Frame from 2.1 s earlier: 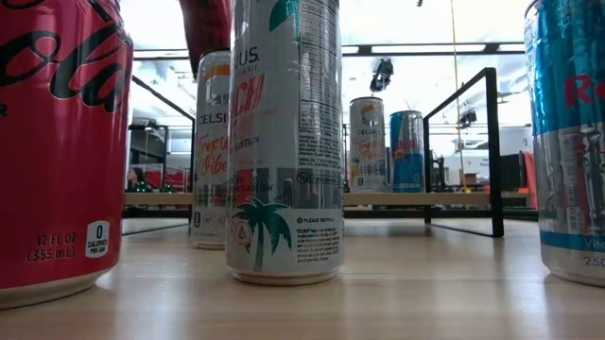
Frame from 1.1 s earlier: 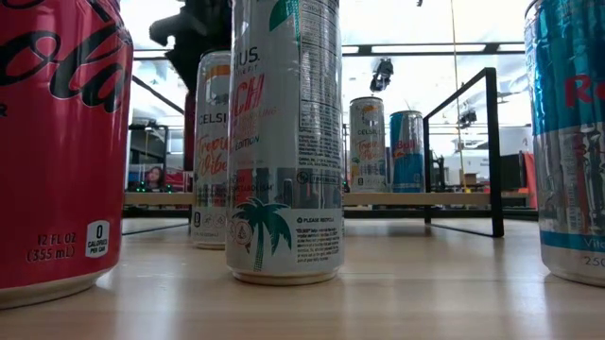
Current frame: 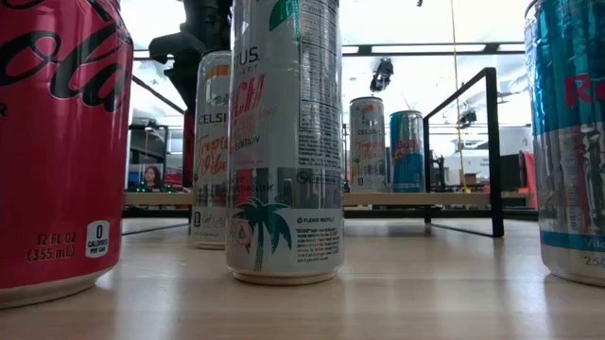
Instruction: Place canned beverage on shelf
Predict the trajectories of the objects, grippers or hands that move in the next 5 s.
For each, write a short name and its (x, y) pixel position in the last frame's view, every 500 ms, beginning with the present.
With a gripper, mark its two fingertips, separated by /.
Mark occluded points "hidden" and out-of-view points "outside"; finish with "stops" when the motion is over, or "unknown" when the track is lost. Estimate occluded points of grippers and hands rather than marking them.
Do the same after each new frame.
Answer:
red Coca-Cola Zero can: (209, 146) (209, 146) (209, 146) (209, 146) (209, 146) (209, 146) (209, 146) (209, 146) (199, 146) (193, 146) (193, 146)
robot's left gripper: (227, 129)/(206, 126) (224, 128)/(198, 125) (232, 93)/(217, 91) (238, 16)/(237, 14) (229, 3)/(230, 3) outside (194, 2)/(195, 0) (195, 5)/(196, 3) stops
robot's right gripper: outside outside outside outside (301, 5)/(302, 6) (248, 47)/(248, 48) (233, 89)/(234, 89) (243, 127)/(244, 127) (227, 125)/(228, 125) (213, 121)/(213, 121) (233, 105)/(234, 105)

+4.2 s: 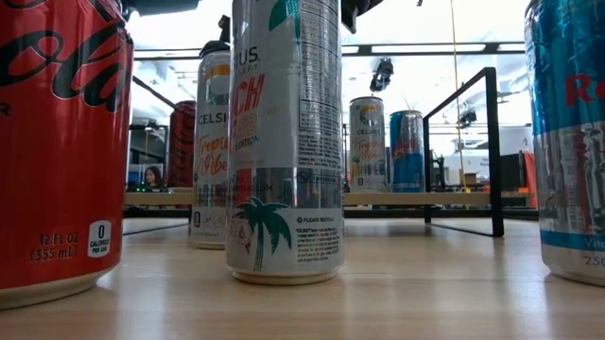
robot's left gripper: (195, 5)/(196, 3) (195, 5)/(196, 3) (194, 9)/(195, 8) (196, 14)/(197, 13) (196, 14)/(197, 13) (196, 14)/(197, 13) (196, 14)/(197, 13) (196, 13)/(197, 12) outside outside outside
robot's right gripper: (228, 126)/(229, 126) (213, 121)/(214, 121) (237, 73)/(238, 74) (215, 73)/(216, 74) (204, 106)/(205, 106) (206, 115)/(207, 116) (202, 111)/(203, 111) (233, 50)/(233, 51) outside outside outside

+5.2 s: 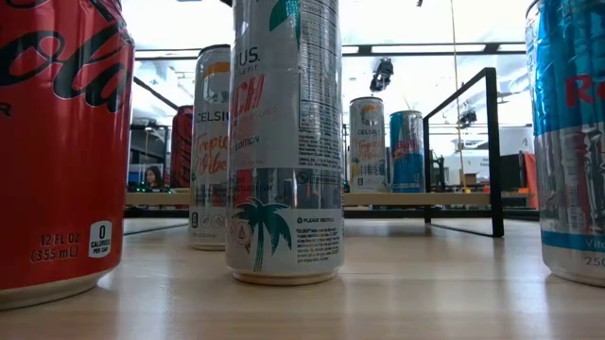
white Celsius Tropical Vibe can: (223, 148) (223, 148) (225, 148) (225, 149) (226, 148) (234, 76) hidden (332, 59) (348, 72) (368, 94) (376, 107)
robot's left gripper: (240, 8)/outside (247, 46)/(230, 26) (247, 64)/(231, 49) (241, 102)/(223, 94) (238, 105)/(224, 101) (248, 38)/(234, 22) (278, 2)/outside (305, 31)/(309, 18) (335, 45)/(340, 36) (352, 68)/(357, 62) (359, 81)/(369, 75)

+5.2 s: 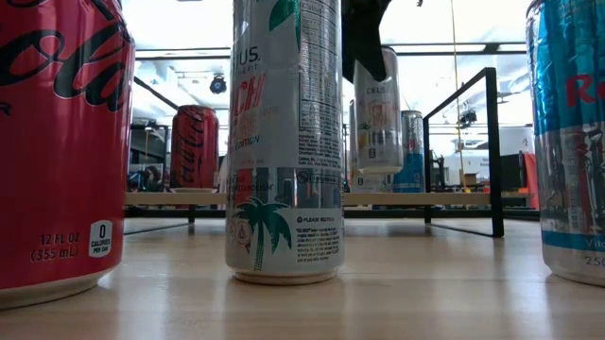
white Celsius Tropical Vibe can: (378, 110) (378, 118) (378, 125) (378, 130) stops
robot's left gripper: (359, 82)/(371, 74) (357, 91)/(371, 84) (357, 98)/(371, 91) (358, 101)/(374, 94) (358, 93)/(375, 85) (352, 38)/(365, 30) outside outside outside outside outside
robot's right gripper: outside outside outside outside outside outside outside outside outside (380, 63)/(380, 64) (372, 91)/(372, 91)

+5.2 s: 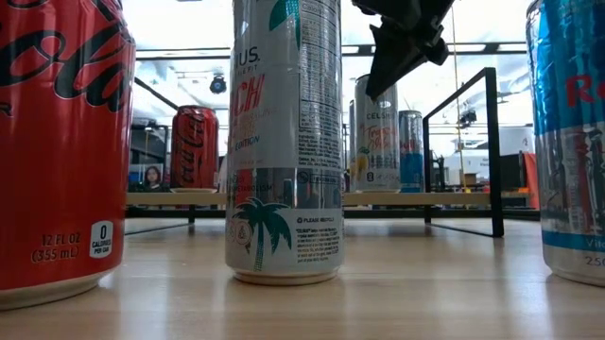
robot's right gripper: (372, 94)/(372, 94) (371, 98)/(371, 98) (375, 101)/(376, 101) (381, 108)/(382, 108) (388, 115)/(389, 115) (389, 106)/(389, 106) (391, 40)/(391, 41) outside outside outside outside

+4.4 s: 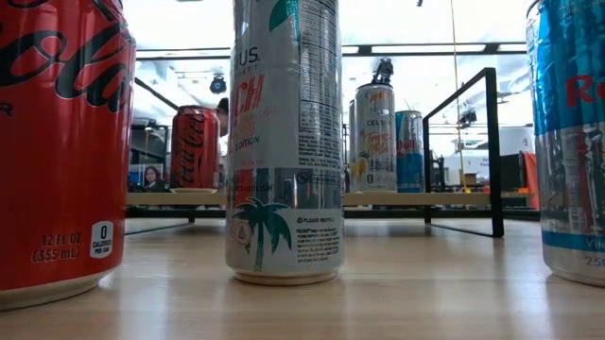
blue and silver Red Bull can: (592, 136) (592, 136) (592, 136) (602, 134) (603, 134) (590, 135) (572, 137) (552, 140) (525, 103) (456, 47) (400, 64)
robot's right gripper: outside outside outside/(535, 11) outside/(544, 23) outside outside/(560, 27) outside/(529, 64) (568, 41)/(504, 75) (563, 3)/(502, 47) outside (392, 12)/(382, 30)

